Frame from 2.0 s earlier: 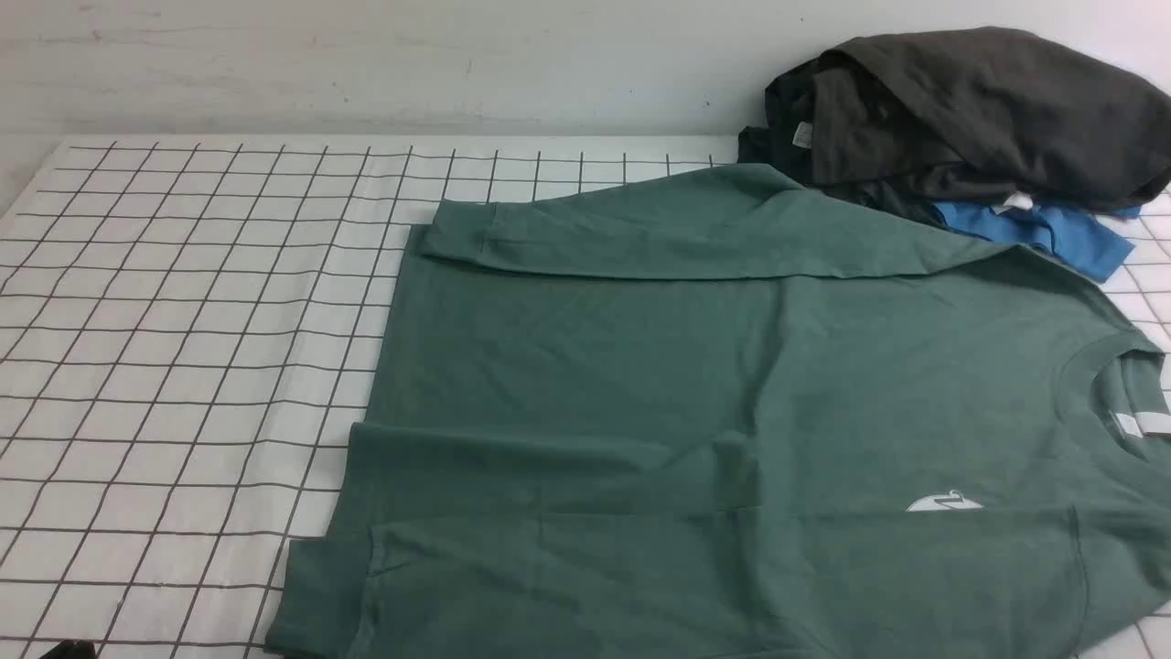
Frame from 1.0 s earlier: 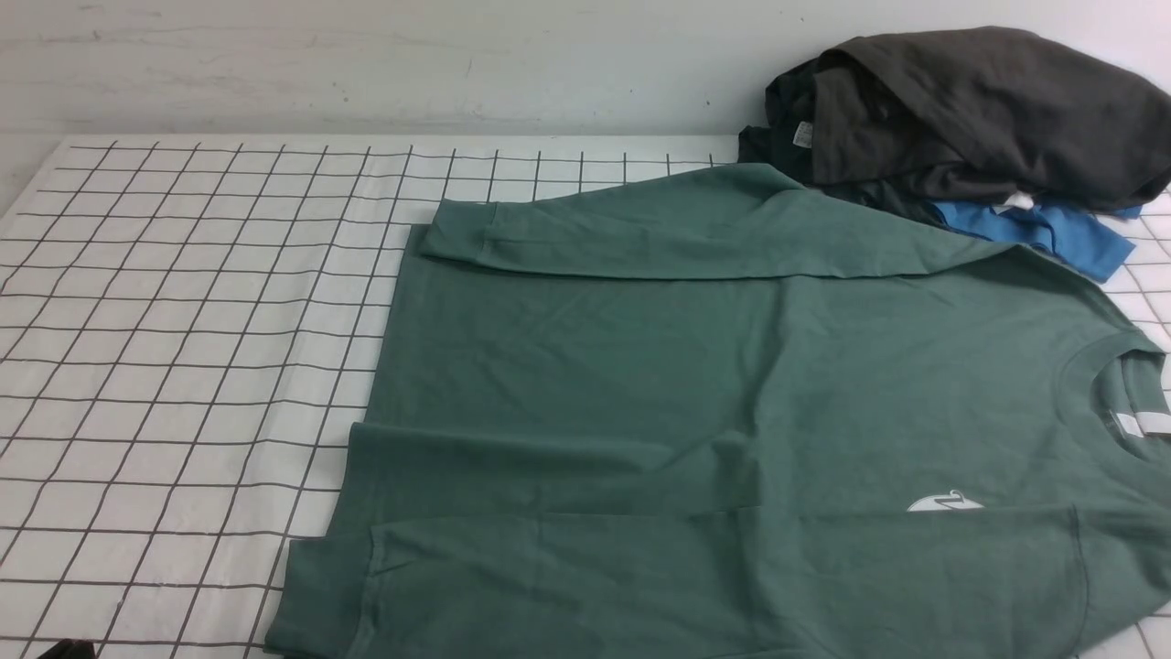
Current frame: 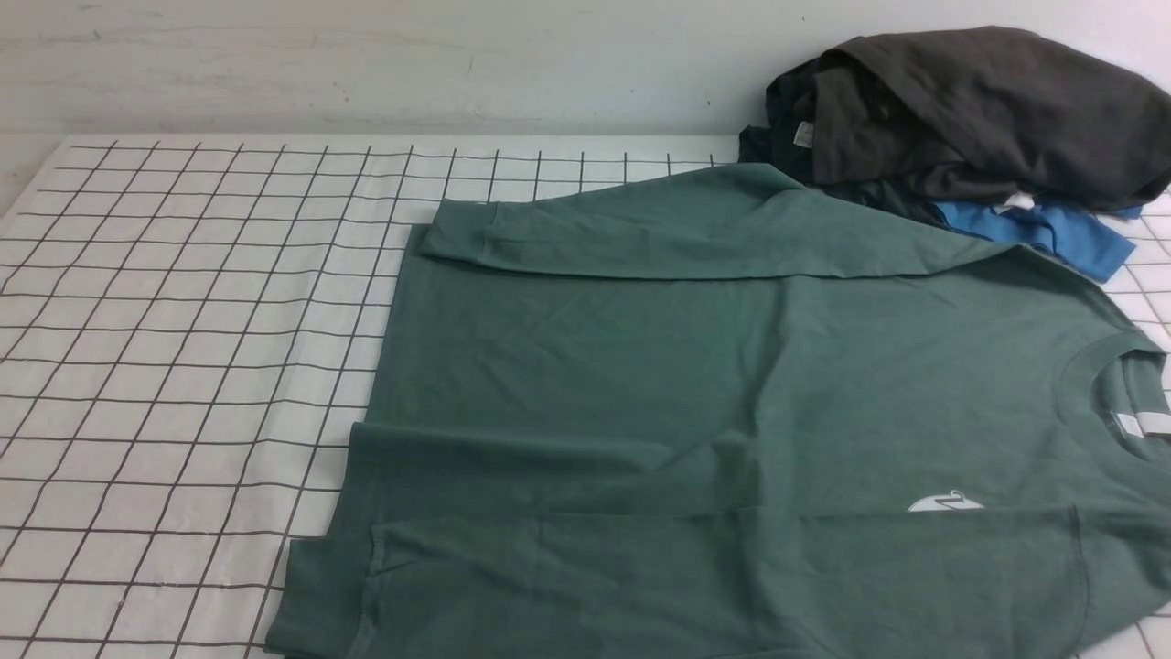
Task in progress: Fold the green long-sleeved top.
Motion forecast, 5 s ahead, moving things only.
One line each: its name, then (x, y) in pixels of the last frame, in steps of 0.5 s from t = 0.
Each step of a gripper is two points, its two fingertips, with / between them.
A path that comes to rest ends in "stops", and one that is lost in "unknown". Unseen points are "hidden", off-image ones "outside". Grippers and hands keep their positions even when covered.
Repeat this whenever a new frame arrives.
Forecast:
robot's left gripper: outside (178, 453)/(183, 453) (261, 549)/(314, 553) (312, 557)/(314, 558) (353, 303)/(354, 303) (397, 311)/(418, 318) (438, 211)/(481, 220) (429, 249)/(470, 250) (439, 202)/(441, 202) (395, 341)/(398, 341) (372, 395)/(416, 407)
robot's right gripper: outside (1167, 505)/(1167, 505) (895, 652)/(896, 652) (887, 619)/(887, 619) (886, 589)/(886, 589) (896, 598)/(897, 598) (882, 612)/(882, 611) (893, 655)/(894, 654) (898, 643)/(898, 643) (906, 602)/(906, 602) (899, 584)/(900, 584)

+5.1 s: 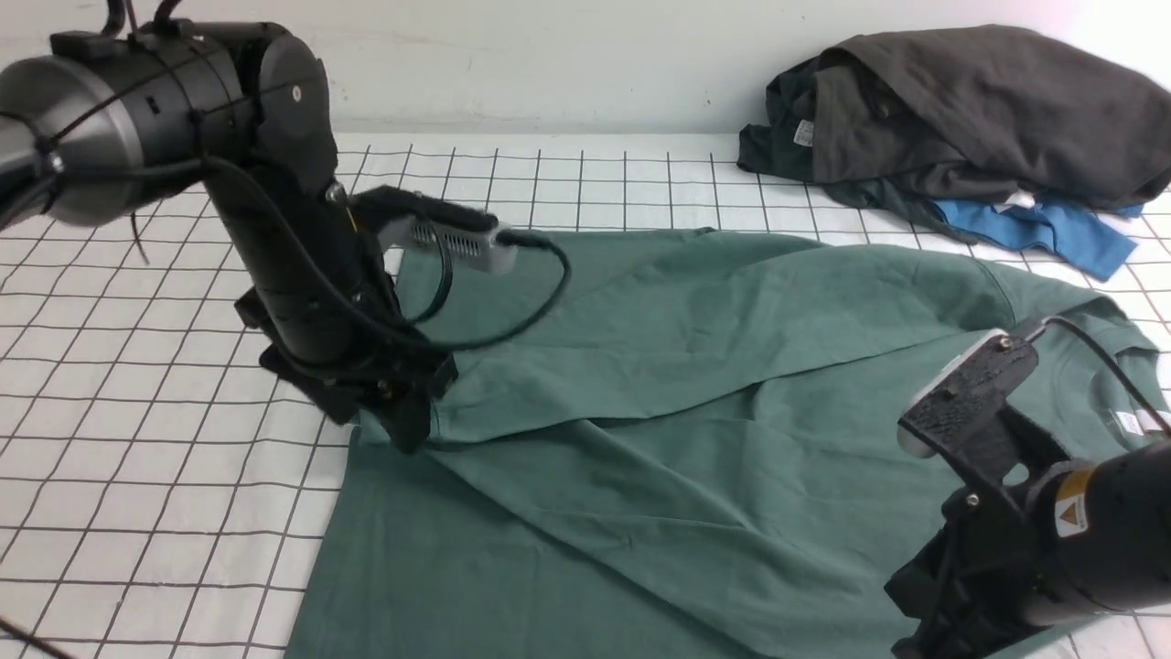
green long-sleeved top: (736, 454) (736, 454) (731, 455) (726, 457) (723, 456) (719, 445) (710, 398) (701, 352) (700, 342) stops
robot's left gripper: (360, 422)/(416, 445) outside (330, 657)/outside (273, 636)/(274, 640) (290, 637)/(291, 641) (293, 593)/(295, 597) (324, 164)/(327, 165) (353, 174)/(392, 182) (362, 229)/(404, 241) (356, 233)/(405, 247) (341, 278)/(388, 288)
robot's right gripper: (904, 594)/(904, 594) (875, 607)/(875, 606) (890, 578)/(890, 577) (1023, 567)/(1027, 550) (1117, 653)/(1115, 592) (1101, 576)/(1102, 572) (1007, 262)/(1009, 260) (918, 231)/(958, 219) (727, 341)/(728, 341) (756, 249)/(756, 249) (750, 296)/(751, 296)

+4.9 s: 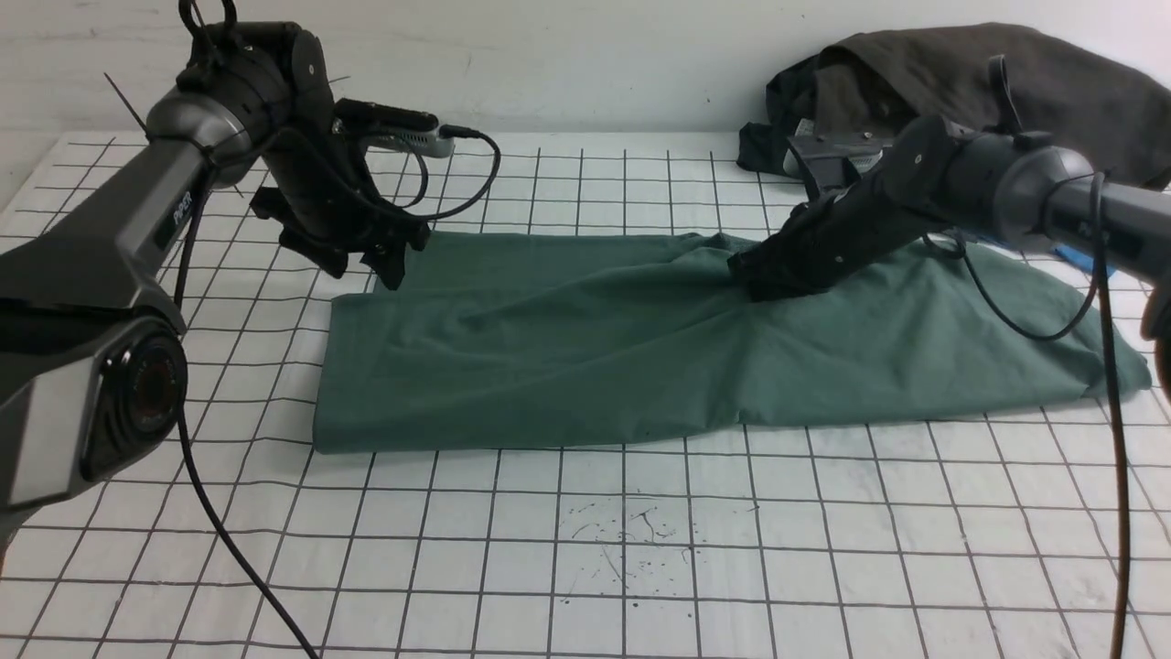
robot's left gripper: (350, 273)/(397, 283) (341, 322)/(381, 331) (356, 294)/(356, 295) (339, 297)/(379, 303) (368, 169)/(371, 170) (345, 190)/(384, 199) (357, 214)/(396, 222) (346, 268)/(387, 276) (365, 195)/(366, 196) (345, 191)/(379, 198) (376, 230)/(385, 232)
robot's right gripper: (750, 292)/(750, 292) (754, 299)/(754, 299) (755, 296)/(755, 296) (752, 301)/(752, 301) (753, 287)/(754, 287) (757, 241)/(761, 239) (673, 258)/(702, 235) (693, 236)/(693, 235) (702, 197)/(703, 197) (703, 192)/(728, 177) (974, 251)/(1003, 245)

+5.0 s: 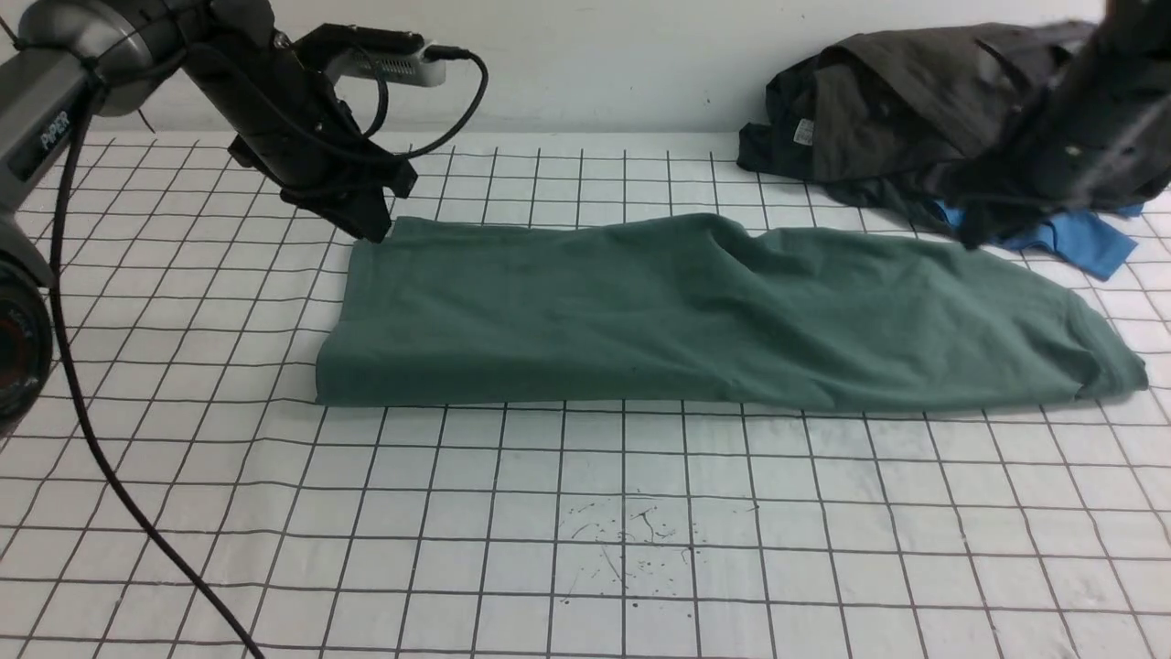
green long-sleeved top: (706, 318) (706, 318) (702, 316) (679, 303) (628, 312) (600, 322) stops
robot's left gripper: (376, 230)/(385, 232) (296, 204)/(296, 204) (167, 333)/(167, 333) (155, 532)/(155, 532) (174, 508)/(174, 508) (182, 506)/(182, 506) (181, 454)/(181, 454) (54, 482)/(54, 482) (82, 541)/(82, 541) (93, 556)/(93, 556) (93, 557)/(94, 557)
robot's right gripper: (974, 251)/(1003, 245) (1085, 347)/(1157, 354) (1100, 339)/(1103, 339) (1068, 89)/(1070, 89) (452, 189)/(455, 189) (415, 212)/(450, 198) (378, 278)/(379, 278) outside (1056, 251)/(1056, 251) (1090, 542)/(1090, 542) outside

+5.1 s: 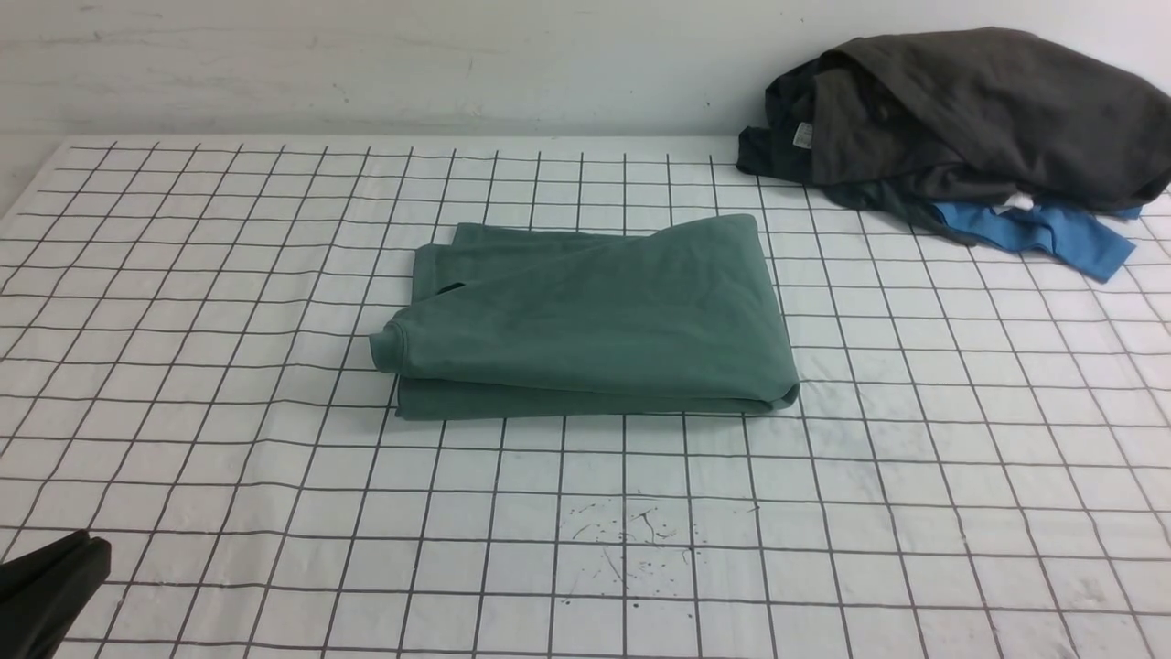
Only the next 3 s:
robot's left gripper: (93, 557)/(94, 557) (93, 557)/(94, 557) (93, 579)/(93, 579) outside outside outside outside

